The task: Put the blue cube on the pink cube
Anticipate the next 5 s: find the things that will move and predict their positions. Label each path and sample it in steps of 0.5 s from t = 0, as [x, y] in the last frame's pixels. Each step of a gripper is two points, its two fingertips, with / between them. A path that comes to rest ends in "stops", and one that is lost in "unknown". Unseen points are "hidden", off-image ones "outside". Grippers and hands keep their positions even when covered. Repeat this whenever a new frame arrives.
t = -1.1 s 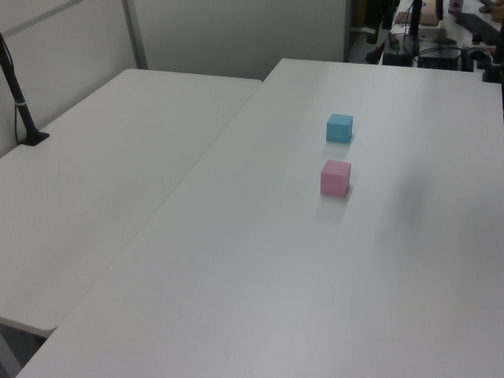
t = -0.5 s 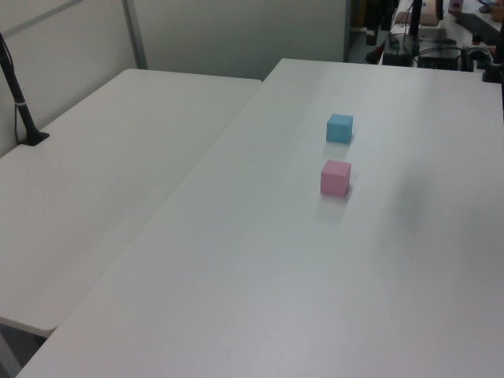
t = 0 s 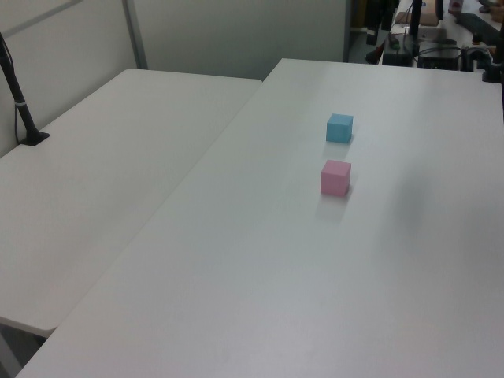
blue cube: [339, 128] [339, 128] [339, 128] [339, 128] [339, 128] [339, 128] [339, 127] [345, 100] [343, 116] [340, 139] [337, 148]
gripper: [385, 30]/[371, 44] [387, 26]/[375, 39] [367, 50]/[357, 65] [349, 84]/[339, 100] [344, 108]/[336, 124] [348, 112]/[340, 129] [346, 126]/[339, 137] [353, 96]/[346, 106] [349, 117]/[341, 127] [349, 142]/[341, 153] [346, 148]/[338, 159]

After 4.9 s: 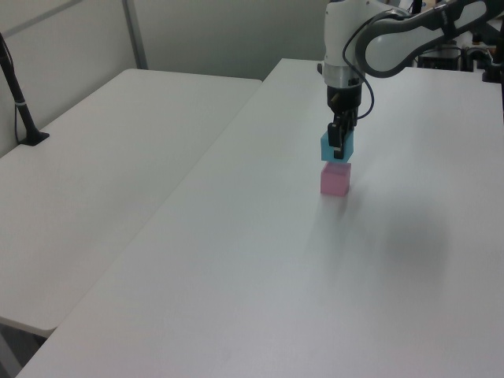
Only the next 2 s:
blue cube: [337, 146] [336, 155] stops
gripper: [346, 147]/[338, 157] [345, 154]/[337, 166] [345, 147]/[332, 165] [365, 79]/[346, 93] [395, 24]/[379, 37]

